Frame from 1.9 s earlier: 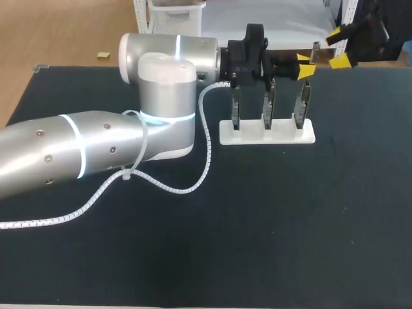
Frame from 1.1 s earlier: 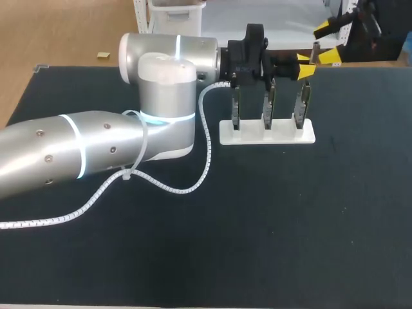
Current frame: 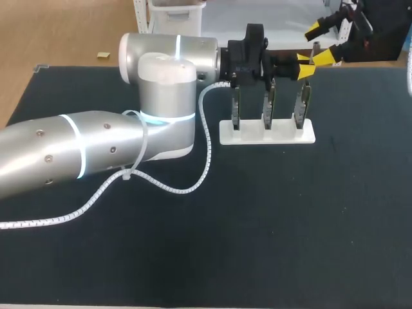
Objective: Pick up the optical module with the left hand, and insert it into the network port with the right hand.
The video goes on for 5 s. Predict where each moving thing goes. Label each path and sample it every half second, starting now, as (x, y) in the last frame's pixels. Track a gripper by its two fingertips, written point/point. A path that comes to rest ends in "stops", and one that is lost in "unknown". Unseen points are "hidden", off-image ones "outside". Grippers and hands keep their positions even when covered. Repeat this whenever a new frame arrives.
robot's left gripper: (312, 65)/(313, 69) (312, 65)/(313, 69) (312, 65)/(313, 69) (312, 65)/(313, 69) (312, 65)/(313, 69) (311, 62)/(314, 71) (308, 55)/(315, 80) (301, 57)/(307, 84) (298, 62)/(302, 90) (297, 68)/(303, 94) (297, 72)/(302, 97)
robot's right gripper: (315, 60)/(307, 38) (316, 59)/(308, 36) (319, 59)/(312, 36) (317, 59)/(310, 37) (313, 51)/(311, 45) (312, 51)/(311, 48) stops

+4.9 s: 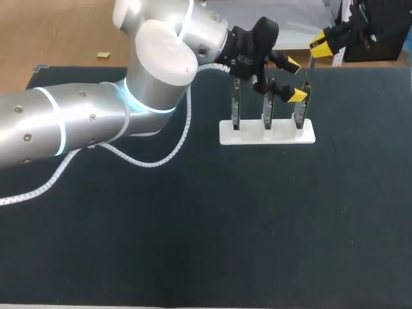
small silver optical module: (313, 56) (313, 56) (314, 56) (314, 56) (314, 57) (314, 57) (314, 57) (314, 57) (315, 58) (313, 62) (311, 68)
robot's left gripper: (297, 71)/(303, 97) (297, 73)/(301, 98) (297, 75)/(301, 100) (297, 76)/(301, 101) stops
robot's right gripper: (313, 52)/(312, 48) (313, 52)/(312, 48) (313, 51)/(312, 48) (314, 52)/(313, 48) (314, 52)/(313, 48) (314, 52)/(313, 48) (315, 52)/(314, 49) (315, 52)/(314, 48) (316, 53)/(314, 49) (313, 58)/(312, 55) (313, 65)/(312, 62)

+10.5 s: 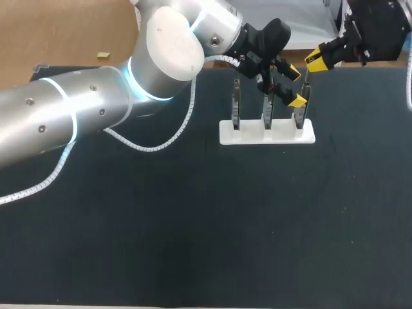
robot's right gripper: (309, 67)/(308, 63) (309, 67)/(308, 64) (310, 69)/(309, 65) (310, 70)/(309, 66) (309, 68)/(309, 64) (310, 70)/(309, 66) (309, 73)/(309, 69) (309, 74)/(308, 70) (313, 77)/(309, 57) (323, 63)/(318, 43) (317, 55)/(316, 52)

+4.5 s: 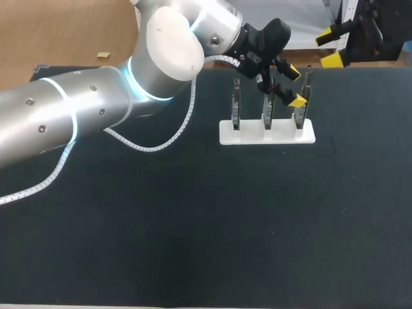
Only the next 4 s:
small silver optical module: (307, 78) (307, 78) (307, 78) (307, 78) (306, 84) (305, 88) stops
robot's right gripper: (323, 63)/(318, 43) (317, 55)/(316, 52) (314, 57)/(314, 57) (310, 60)/(310, 60) (310, 64)/(310, 64) (308, 71)/(308, 71) (308, 74)/(308, 74) stops

